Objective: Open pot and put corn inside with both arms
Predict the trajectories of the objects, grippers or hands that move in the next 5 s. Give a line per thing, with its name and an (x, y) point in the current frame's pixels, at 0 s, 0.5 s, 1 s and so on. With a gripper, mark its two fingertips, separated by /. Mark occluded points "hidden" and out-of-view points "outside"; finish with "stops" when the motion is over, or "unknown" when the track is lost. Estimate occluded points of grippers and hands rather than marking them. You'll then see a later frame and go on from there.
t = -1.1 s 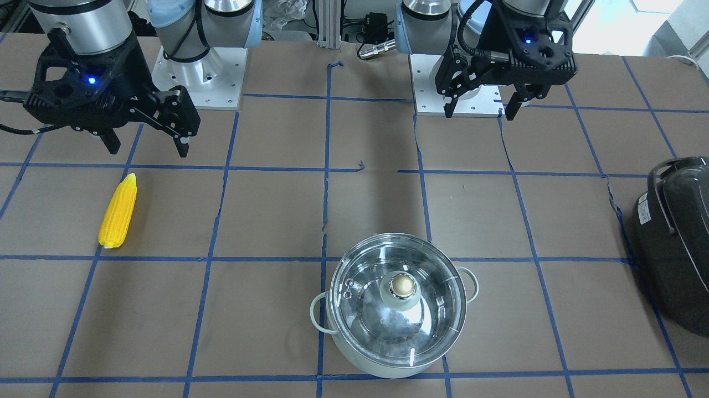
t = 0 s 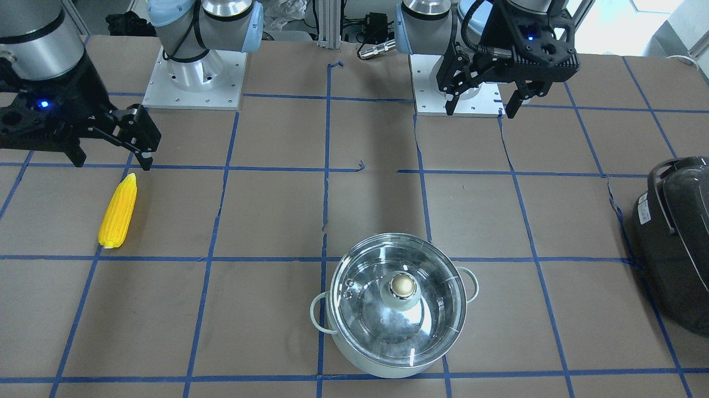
yellow corn cob: (119, 210) (119, 210) (119, 210) (119, 210) (119, 210) (119, 210) (117, 212) (110, 217) (126, 213) (158, 204) (238, 227)
glass pot lid with knob: (399, 297) (399, 297) (399, 297) (399, 297) (399, 297) (399, 297) (399, 297) (399, 297) (412, 299) (435, 301) (486, 298)
robot's left gripper: (506, 115)/(451, 112) (506, 113)/(451, 111) (504, 113)/(449, 110) (505, 111)/(450, 108) (505, 117)/(450, 115) (490, 210)/(438, 210) (447, 281)/(394, 283) (428, 287)/(380, 288) (415, 286)/(383, 286) (441, 284)/(411, 285) (553, 285)/(524, 283)
robot's right gripper: (146, 167)/(85, 164) (101, 202)/(46, 200) (95, 222)/(45, 220) (124, 231)/(80, 229) (138, 228)/(96, 230) (138, 225)/(97, 227) (134, 225)/(106, 227) (122, 229)/(105, 230) (122, 236)/(104, 238) (164, 221)/(144, 222) (262, 228)/(243, 228)

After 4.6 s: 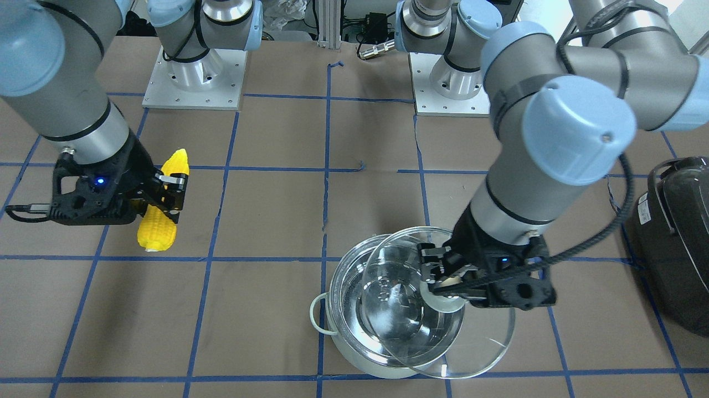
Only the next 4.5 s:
yellow corn cob: (163, 202) (251, 231) (339, 260) (389, 281) (391, 293) (393, 305) stops
glass pot lid with knob: (439, 302) (494, 297) (549, 292) (575, 288) (562, 283) (548, 278) (543, 276) stops
robot's left gripper: (456, 284)/(426, 285) (566, 284)/(537, 282) (612, 284)/(586, 280) (576, 273)/(555, 271) (565, 267)/(542, 265) (606, 249)/(561, 245) (627, 188)/(575, 181) (576, 144)/(520, 135) (523, 128)/(466, 120) (508, 124)/(452, 118)
robot's right gripper: (174, 220)/(154, 220) (278, 231)/(258, 231) (377, 268)/(358, 267) (408, 292)/(390, 290) (415, 298)/(393, 295) (427, 284)/(375, 284) (362, 271)/(303, 273) (235, 210)/(171, 215) (188, 163)/(126, 168) (191, 158)/(126, 160)

